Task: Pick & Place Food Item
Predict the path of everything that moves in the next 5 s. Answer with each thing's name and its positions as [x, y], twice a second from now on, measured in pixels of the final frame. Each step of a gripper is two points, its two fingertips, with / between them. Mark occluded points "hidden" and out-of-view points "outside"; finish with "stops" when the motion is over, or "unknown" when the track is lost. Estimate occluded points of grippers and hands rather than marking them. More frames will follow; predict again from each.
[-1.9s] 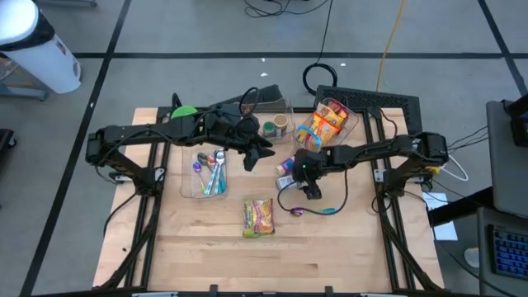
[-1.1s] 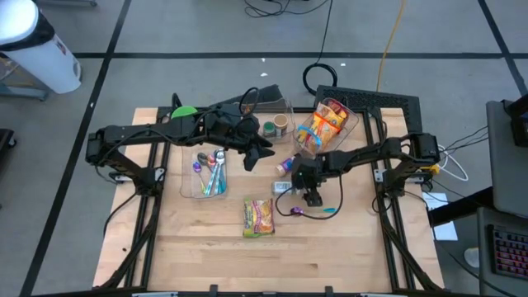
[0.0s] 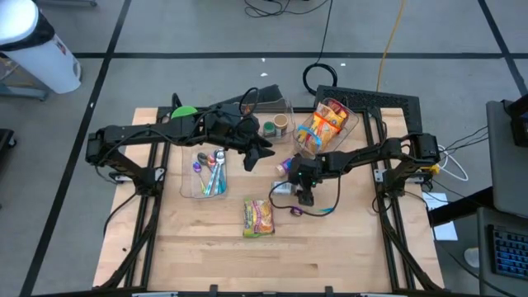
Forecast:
white-capped spice bottle: [288, 187] [288, 187] [289, 178] [287, 176] [284, 174] [280, 172] [280, 171] [283, 167] [287, 161] [295, 145] [302, 129]
robot's left gripper: [272, 146]/[274, 153] [272, 146]/[274, 153] [269, 148]/[271, 156] [278, 157]/[280, 165] [280, 161]/[282, 177] [278, 166]/[280, 183] [277, 163]/[279, 179] [277, 165]/[278, 176] [284, 160]/[285, 170] [297, 144]/[298, 155] [302, 129]/[302, 139]
robot's right gripper: [294, 195]/[295, 183] [295, 193]/[295, 185] [297, 186]/[297, 176] [295, 183]/[295, 173] [293, 182]/[292, 173] [291, 180]/[291, 170] [291, 180]/[291, 170] [291, 177]/[291, 167] [296, 166]/[296, 150] [308, 150]/[307, 134] [308, 136]/[306, 120]

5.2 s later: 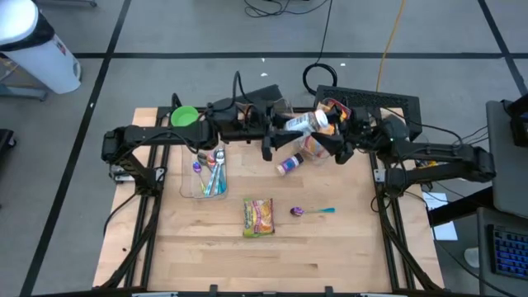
white-capped spice bottle: [305, 123] [307, 122] [307, 121] [305, 124] [306, 129] [305, 128] [305, 127] [304, 126] [305, 127] [305, 128] [304, 136]
robot's left gripper: [302, 124]/[302, 134] [305, 123]/[305, 134] [304, 122]/[305, 133] [303, 125]/[303, 140] [291, 122]/[292, 137] [290, 124]/[291, 133] [289, 122]/[291, 131] [289, 122]/[291, 131] [291, 128]/[292, 136] stops
robot's right gripper: [312, 131]/[309, 115] [308, 128]/[303, 113] [308, 127]/[304, 117] [306, 130]/[302, 120] [305, 133]/[302, 124] [304, 134]/[301, 125] [303, 134]/[301, 125] [303, 128]/[301, 120] [303, 130]/[301, 121] [304, 131]/[301, 122] [303, 138]/[300, 130]

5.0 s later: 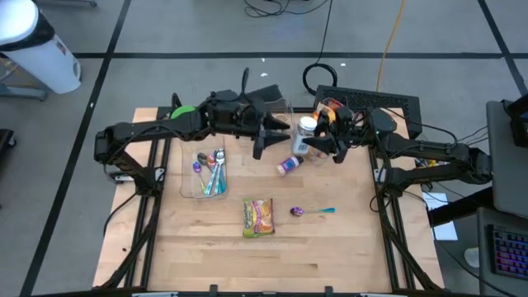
white-capped spice bottle: [304, 136] [303, 142] [303, 146] [292, 153] [282, 156] [280, 153] [280, 152] [280, 152] [277, 144] [259, 129] [245, 116]
robot's left gripper: [290, 129]/[291, 138] [285, 128]/[285, 137] [282, 113]/[284, 128] [285, 123]/[287, 137] [282, 129]/[285, 144] [279, 133]/[282, 148] [278, 136]/[280, 148] [279, 138]/[280, 148] [279, 136]/[279, 146] [257, 113]/[261, 124] [242, 104]/[249, 112]
robot's right gripper: [303, 138]/[300, 130] [303, 144]/[299, 136] [303, 149]/[298, 141] [292, 156]/[288, 148] [281, 160]/[276, 152] [279, 156]/[275, 148] [279, 156]/[275, 148] [279, 156]/[275, 148] [282, 156]/[276, 143] [295, 128]/[291, 115] [295, 125]/[295, 112]

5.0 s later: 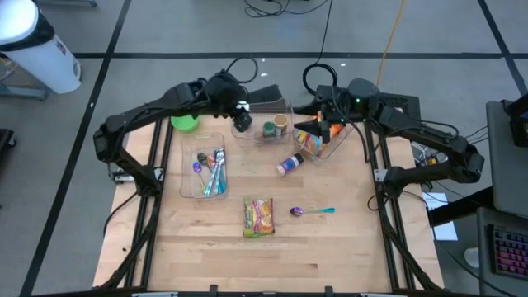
white-capped spice bottle: [245, 116] [244, 120] [245, 127] [248, 133] stops
robot's left gripper: [242, 104]/[249, 112] [239, 111]/[248, 117] [239, 115]/[249, 119] [242, 119]/[252, 122] [243, 124]/[253, 127] [244, 124]/[254, 127] [244, 124]/[255, 128] [244, 118]/[255, 124] [243, 106]/[251, 111] [260, 128]/[262, 138] [256, 181]/[256, 193]
robot's right gripper: [295, 125]/[295, 112] [293, 126]/[295, 115] [294, 127]/[296, 118] [294, 126]/[297, 117] [294, 126]/[297, 117] [294, 126]/[297, 117] [294, 126]/[296, 117] [294, 126]/[296, 117] [294, 125]/[296, 118] [287, 141]/[289, 133] [292, 195]/[291, 184]

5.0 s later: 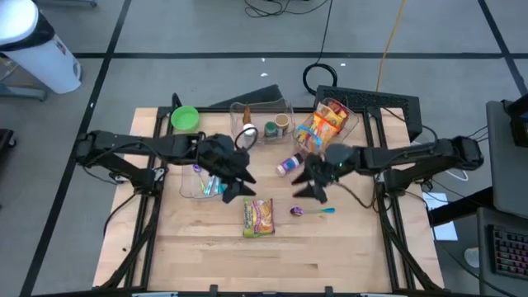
iridescent spoon: [312, 211] [312, 211] [312, 211] [312, 211] [309, 217] [304, 230] [304, 230] [304, 230] [300, 220] [294, 205] [281, 168]
robot's left gripper: [256, 181]/[256, 193] [254, 186]/[252, 199] [254, 182]/[251, 195] [254, 180]/[252, 193] [254, 179]/[252, 192] [255, 178]/[253, 191] [254, 178]/[253, 191] [254, 178]/[253, 191] [254, 178]/[253, 191] [254, 178]/[253, 190] [266, 168]/[268, 176]
robot's right gripper: [292, 195]/[291, 184] [299, 223]/[298, 211] [293, 213]/[294, 201] [293, 217]/[293, 207] [293, 214]/[293, 211] [292, 213]/[292, 211] [290, 215]/[291, 209] [290, 214]/[290, 210] [291, 212]/[291, 212] [284, 184]/[284, 184] [283, 144]/[283, 144]

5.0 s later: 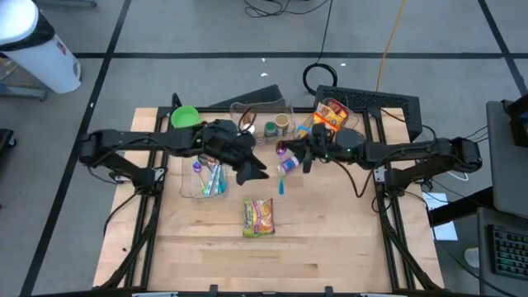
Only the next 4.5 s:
iridescent spoon: [281, 168] [279, 160] [279, 160] [275, 154] [248, 137] [202, 135] [200, 147] [202, 158] [205, 163] [207, 166]
robot's left gripper: [266, 168]/[268, 176] [280, 163]/[283, 169] [283, 163]/[283, 165] [282, 161]/[282, 161] [257, 141]/[257, 141] [200, 135]/[201, 135] [197, 147]/[197, 147] [206, 163]/[206, 163] [210, 168]/[210, 168] [206, 173]/[207, 173]
robot's right gripper: [283, 144]/[283, 144] [285, 134]/[285, 134] [285, 133]/[285, 133] [285, 130]/[287, 128] [298, 115]/[302, 108] [296, 120]/[301, 113] [294, 123]/[299, 116] [294, 125]/[298, 119] stops

